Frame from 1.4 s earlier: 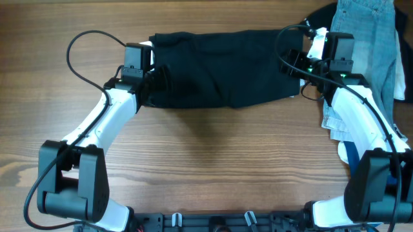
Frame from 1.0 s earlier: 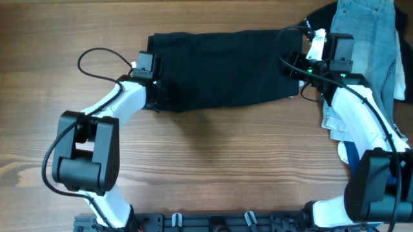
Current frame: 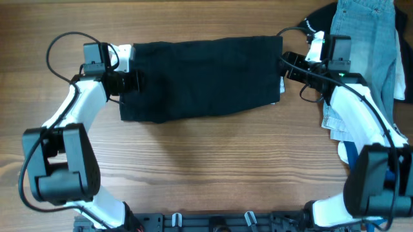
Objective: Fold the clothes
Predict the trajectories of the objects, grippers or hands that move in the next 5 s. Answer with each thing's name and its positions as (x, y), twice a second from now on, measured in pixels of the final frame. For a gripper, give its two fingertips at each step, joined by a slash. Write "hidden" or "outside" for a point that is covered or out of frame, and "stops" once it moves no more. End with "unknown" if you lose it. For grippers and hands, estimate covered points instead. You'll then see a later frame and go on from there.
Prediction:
black shorts: (202, 79) (204, 80) (207, 82) (205, 81) (200, 73) (205, 66) (215, 68) (204, 68) (192, 72) stops
robot's left gripper: (136, 79)/(146, 79) (136, 86)/(136, 86) (136, 85)/(136, 85) (156, 87)/(156, 87) (165, 85)/(165, 85) (151, 88)/(151, 88) (159, 75)/(159, 75) (164, 85)/(164, 85) (166, 84)/(166, 84) (107, 87)/(131, 80) (178, 66)/(200, 75)
robot's right gripper: (277, 62)/(300, 69) (266, 68)/(287, 75) (251, 74)/(254, 76) (285, 56)/(285, 56) (193, 53)/(193, 53) (261, 37)/(261, 37) (249, 41)/(250, 41) (226, 39)/(227, 39) (183, 58)/(188, 59) (179, 54)/(204, 59) (264, 36)/(288, 50)

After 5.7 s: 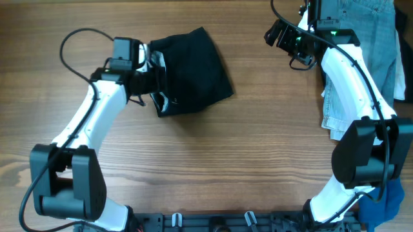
black shorts: (189, 73) (191, 72) (194, 71) (188, 63) (130, 32) (72, 28) (79, 41) (84, 48) (82, 46) (73, 44) (64, 42)
robot's left gripper: (139, 84)/(166, 81) (144, 86)/(170, 86) (164, 78)/(174, 77) (165, 67)/(166, 67) (98, 19)/(98, 18) (40, 16)/(40, 16) (72, 62)/(73, 57) (51, 43)/(73, 28) (79, 41)/(108, 43) (67, 42)/(95, 43) (71, 37)/(99, 42)

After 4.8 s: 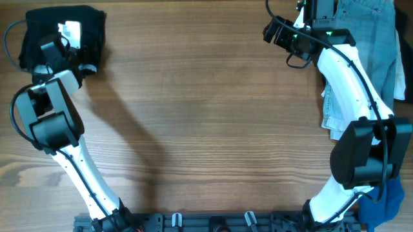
robot's left gripper: (67, 38)/(95, 42) (71, 30)/(99, 28) (55, 37)/(90, 28) (56, 38)/(90, 28) (56, 38)/(91, 29) (56, 38)/(91, 29) (59, 40)/(94, 31) (101, 91)/(139, 97) (104, 120)/(139, 123) stops
robot's right gripper: (265, 31)/(291, 44) (268, 15)/(297, 21) (295, 45)/(337, 38) (292, 50)/(334, 40) (277, 125)/(310, 115) stops

